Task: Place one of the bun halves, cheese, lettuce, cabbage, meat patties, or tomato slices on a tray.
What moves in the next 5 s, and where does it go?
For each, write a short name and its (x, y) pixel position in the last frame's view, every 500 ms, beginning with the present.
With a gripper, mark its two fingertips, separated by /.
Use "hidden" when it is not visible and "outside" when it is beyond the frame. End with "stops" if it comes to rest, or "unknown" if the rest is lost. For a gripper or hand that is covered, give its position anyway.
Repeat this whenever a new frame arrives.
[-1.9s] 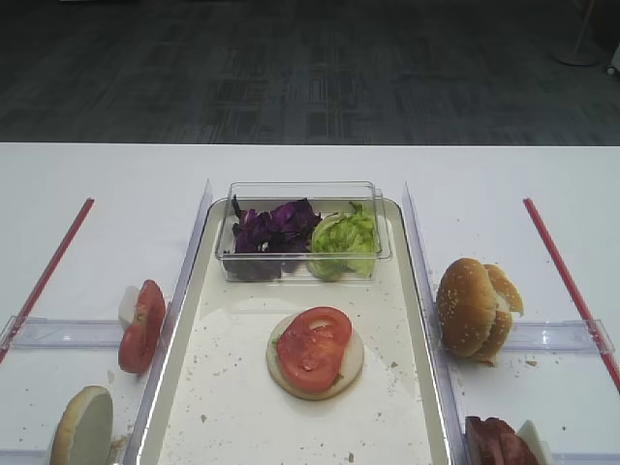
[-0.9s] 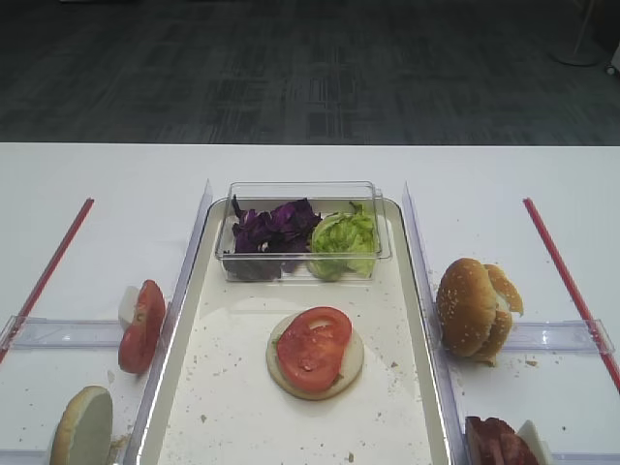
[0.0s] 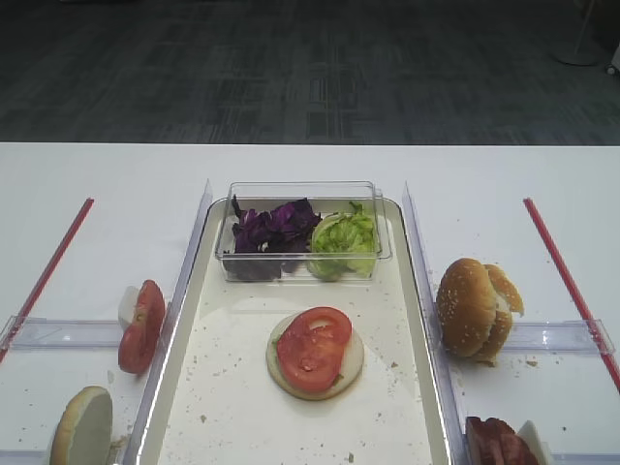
round reddish meat patty: (478, 447) (478, 447) (478, 447) (478, 447) (478, 447) (478, 447) hidden hidden hidden hidden (469, 418)
robot's right gripper: outside outside outside (599, 427)/outside (474, 454)/(555, 446) (418, 461)/(491, 450) (431, 463)/(484, 452) (443, 463)/(483, 455) (471, 460)/(486, 456) (469, 435)/(484, 431) (466, 426)/(481, 422)

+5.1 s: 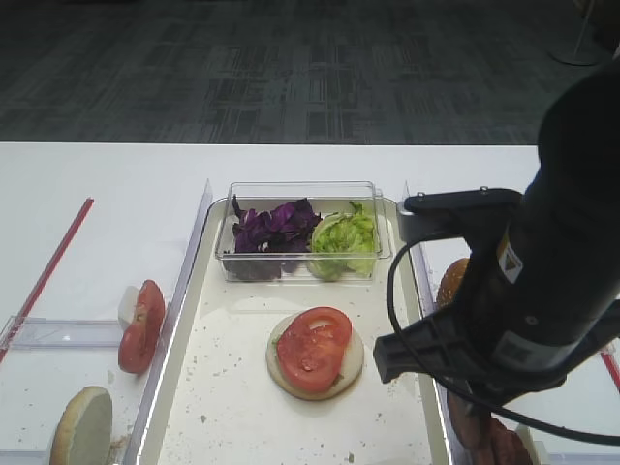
round reddish meat patty: (469, 418) (472, 391) (519, 303) (498, 268) (366, 240) (308, 224) (307, 287) (305, 321) (304, 335) (309, 339) (314, 343)
robot's right gripper: (462, 413)/(478, 409) (463, 382)/(479, 378) (510, 297)/(525, 296) (512, 263)/(527, 262) (349, 217)/(361, 221) (312, 204)/(322, 209) (310, 283)/(319, 287) (310, 312)/(319, 316) (308, 322)/(317, 326) (294, 322)/(337, 339) (296, 322)/(341, 339)

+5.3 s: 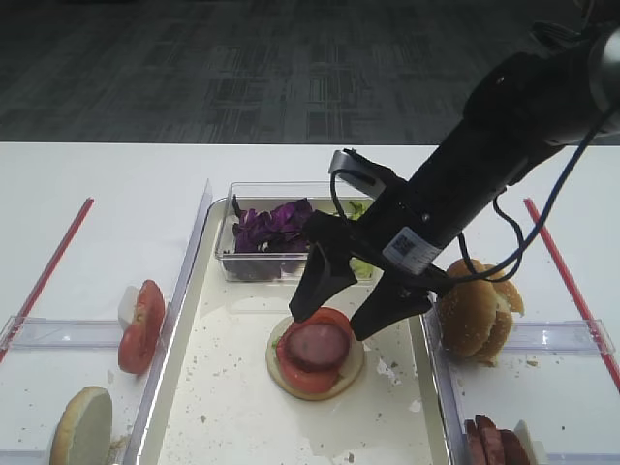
robot's right gripper: (302, 315)/(347, 330) (298, 281)/(345, 298) (298, 232)/(347, 252) (348, 227)/(403, 239) (431, 243)/(491, 240) (570, 220)/outside (600, 225)/outside outside outside outside outside

